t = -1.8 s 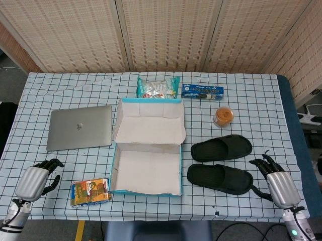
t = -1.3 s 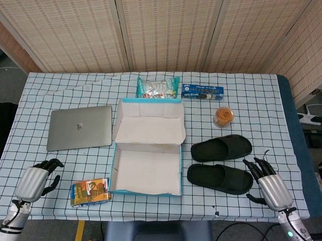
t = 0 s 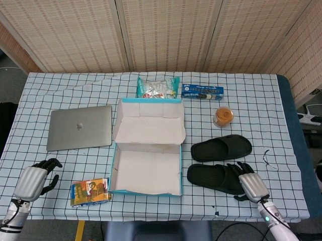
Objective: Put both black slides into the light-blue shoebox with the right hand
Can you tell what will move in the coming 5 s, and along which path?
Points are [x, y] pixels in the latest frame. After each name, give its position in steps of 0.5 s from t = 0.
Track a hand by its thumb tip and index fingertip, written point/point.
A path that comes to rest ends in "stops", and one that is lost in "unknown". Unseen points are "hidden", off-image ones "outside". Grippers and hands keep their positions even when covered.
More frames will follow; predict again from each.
black slide: [220, 179] [220, 178] [223, 175] [207, 169] [172, 166] [138, 177] [143, 178] [150, 180] stops
right hand: [234, 197]/[227, 164] [231, 193]/[226, 163] [234, 191]/[231, 162] [219, 186]/[215, 154] [188, 179]/[181, 149] [152, 179]/[143, 159] [156, 181]/[148, 162] [163, 182]/[156, 164] [171, 177]/[158, 153] [180, 176]/[165, 141] [211, 172]/[201, 137]

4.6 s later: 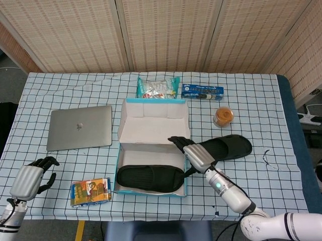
black slide: [222, 149] [222, 149] [222, 149] [222, 149] [226, 149] [235, 141] [195, 137] [162, 144] [156, 151] [162, 153] [156, 149]
right hand: [182, 177]/[168, 139] [218, 170]/[209, 137] [224, 165]/[217, 133] [222, 161]/[215, 131] [225, 159]/[221, 135] [227, 156]/[228, 130] [191, 153]/[190, 130] [161, 159]/[159, 137] [156, 166]/[154, 144] [160, 169]/[157, 147] [152, 164]/[150, 142]

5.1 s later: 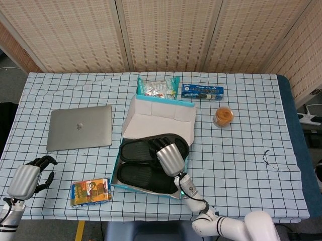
black slide: [149, 178] [146, 178] [152, 180] [157, 176] [158, 174] stops
black slide: [154, 149] [150, 153] [154, 157] [159, 154] [172, 150] [169, 151] [164, 152] stops
right hand: [151, 163]/[149, 141] [145, 167]/[143, 146] [148, 171]/[146, 151] [155, 168]/[146, 140] [170, 166]/[161, 132] [172, 168]/[160, 136] [167, 168]/[156, 136] [164, 168]/[151, 138] [168, 168]/[154, 138] [181, 165]/[173, 141] [189, 163]/[187, 148]

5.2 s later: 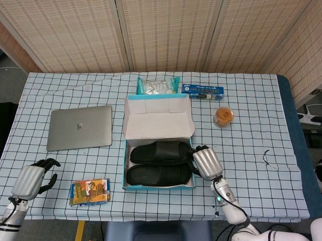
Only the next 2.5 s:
right hand: [189, 163]/[189, 152] [188, 164]/[187, 153] [191, 168]/[190, 153] [192, 167]/[189, 149] [192, 171]/[184, 143] [222, 175]/[217, 150]

